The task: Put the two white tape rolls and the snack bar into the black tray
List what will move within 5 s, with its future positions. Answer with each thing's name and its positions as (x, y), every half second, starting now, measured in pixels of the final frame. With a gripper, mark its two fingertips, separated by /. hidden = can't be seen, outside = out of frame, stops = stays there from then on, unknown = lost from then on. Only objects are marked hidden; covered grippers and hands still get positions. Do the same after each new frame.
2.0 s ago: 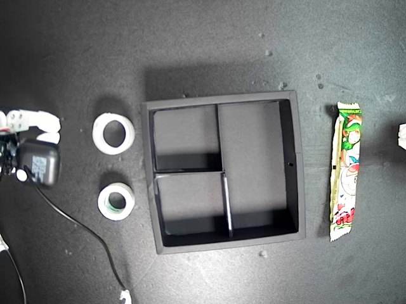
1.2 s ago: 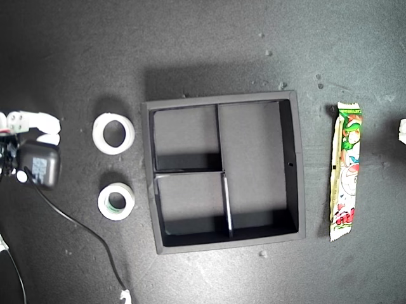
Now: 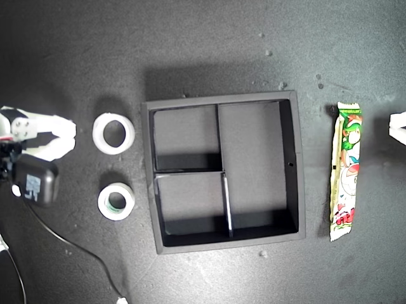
white tape roll: (114, 134) (114, 134) (114, 134) (114, 134) (114, 133) (115, 132) (113, 130) (108, 128) (115, 131) (165, 145) (189, 149)
colorful wrapped snack bar: (346, 171) (346, 171) (346, 171) (346, 171) (346, 171) (346, 171) (349, 174) (358, 183) (352, 193) (292, 208) (260, 204)
robot's left gripper: (72, 139)/(72, 139) (99, 159)/(99, 159) (97, 181)/(101, 174) (96, 159)/(103, 149) (102, 147)/(111, 137) (103, 147)/(111, 136) (101, 141)/(108, 131) (101, 137)/(102, 136) (104, 143)/(105, 142) (152, 159)/(153, 158) (171, 162)/(172, 161)
robot's right gripper: (393, 130)/(393, 130) (377, 115)/(377, 115) (382, 149)/(384, 143) (336, 183)/(323, 171) (379, 201)/(364, 191) (382, 199)/(367, 187) (367, 184)/(346, 171) (353, 178)/(344, 171) (370, 198)/(362, 195) (278, 206)/(270, 206) (259, 206)/(250, 206)

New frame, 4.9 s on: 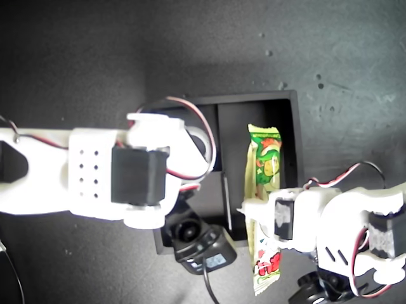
white tape roll: hidden (116, 201) (116, 201) (116, 201) (116, 201) (116, 201) (116, 200) (116, 198) (117, 192) (136, 223) (166, 217)
colorful wrapped snack bar: (263, 206) (246, 196) (249, 177) stops
robot's left gripper: (172, 162)/(173, 161) (164, 160)/(178, 149) (117, 163)/(130, 150) (77, 220)/(85, 209) (94, 218)/(102, 208) (101, 223)/(110, 213) (104, 222)/(113, 213) (106, 213)/(115, 203) (115, 202)/(116, 200) (124, 231)/(126, 229) (172, 221)/(174, 219)
robot's right gripper: (258, 206)/(249, 206) (275, 204)/(251, 202) (306, 188)/(291, 183) (390, 180)/(390, 179) (376, 195)/(376, 194) (382, 183)/(382, 182) (382, 179)/(382, 179) (381, 186)/(380, 185) (385, 156)/(385, 156) (403, 141)/(403, 141) outside

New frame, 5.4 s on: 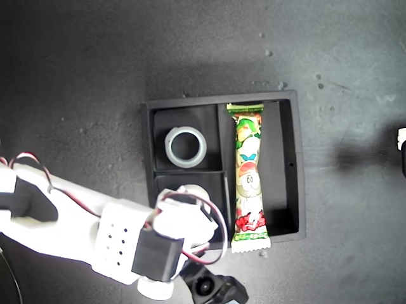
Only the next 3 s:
robot's left gripper: (180, 214)/(181, 213) (179, 225)/(195, 211) (170, 222)/(189, 206) (44, 157)/(44, 156) (62, 142)/(62, 142) (54, 147)/(54, 146) (52, 143)/(52, 143)

